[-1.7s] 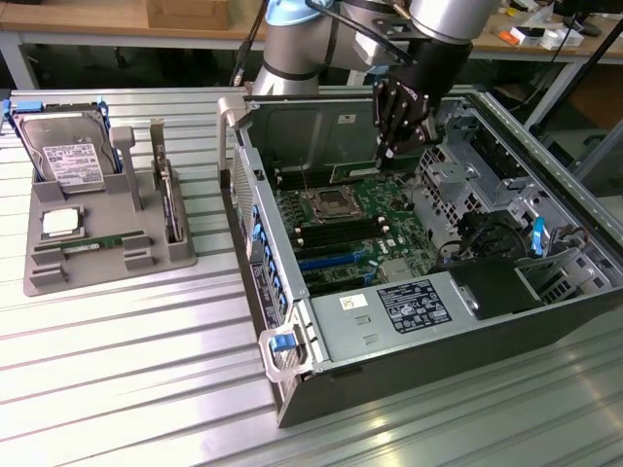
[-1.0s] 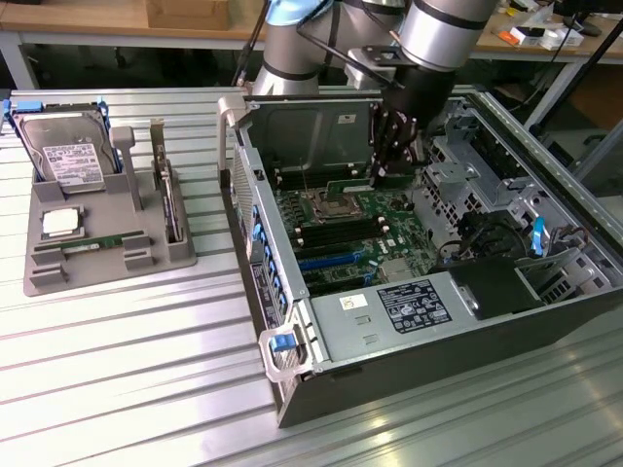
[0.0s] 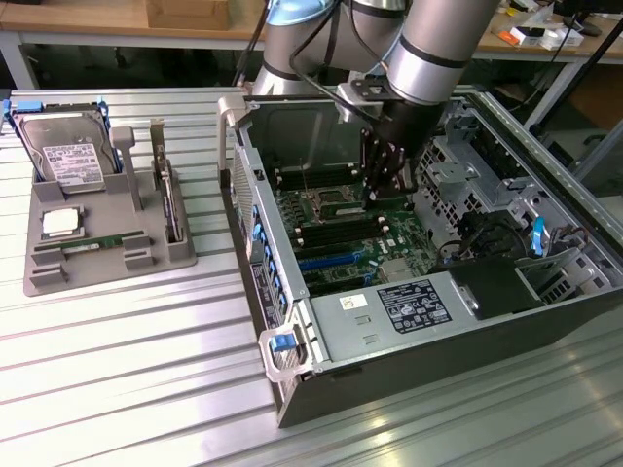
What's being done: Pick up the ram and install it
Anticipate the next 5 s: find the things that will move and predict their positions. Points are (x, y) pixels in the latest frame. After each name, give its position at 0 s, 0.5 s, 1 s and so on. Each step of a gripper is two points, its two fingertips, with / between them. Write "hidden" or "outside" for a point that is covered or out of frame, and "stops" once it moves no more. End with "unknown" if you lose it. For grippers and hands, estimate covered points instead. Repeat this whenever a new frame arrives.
green RAM stick: (362, 208) (356, 217) (351, 224) (348, 228) (346, 230) (345, 230) stops
gripper: (366, 204)/(366, 206) (361, 211)/(362, 213) (356, 218)/(357, 220) (353, 222)/(354, 224) (352, 223)/(353, 225) (352, 224)/(353, 226) (351, 224)/(352, 226) (350, 223)/(350, 225) (349, 227)/(350, 229) stops

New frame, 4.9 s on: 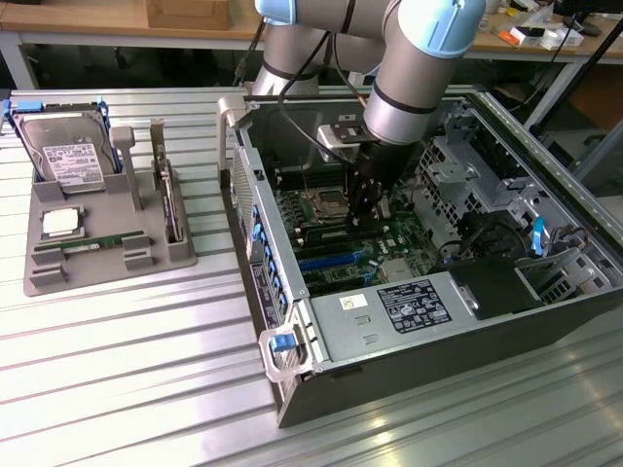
gripper: (349, 228)/(350, 230) (350, 222)/(353, 227) (354, 216)/(354, 216) (371, 214)/(372, 214) (397, 211)/(397, 211) (414, 207)/(414, 207) (422, 198)/(422, 199) (431, 190)/(432, 190) stops

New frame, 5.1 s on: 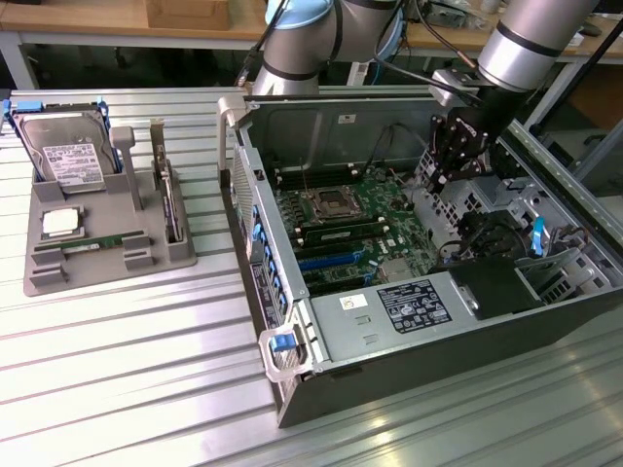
gripper: (433, 189)/(433, 189) (412, 198)/(412, 198) (392, 209)/(392, 209) (388, 214)/(388, 214) (382, 223)/(382, 223) (384, 218)/(384, 218) (351, 221)/(351, 221) (330, 224)/(330, 224) (311, 231)/(311, 231) (310, 230)/(310, 230) (329, 221)/(329, 221)

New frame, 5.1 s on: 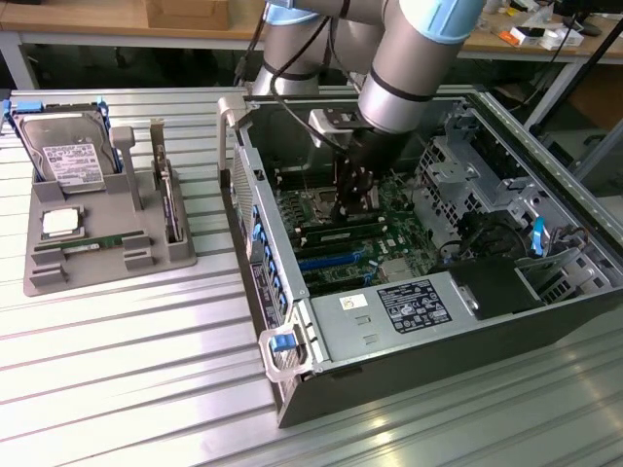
gripper: (336, 219)/(336, 219) (359, 212)/(359, 213) (385, 207)/(385, 207) (396, 203)/(397, 203) (407, 190)/(407, 190) (419, 179)/(419, 180) stops

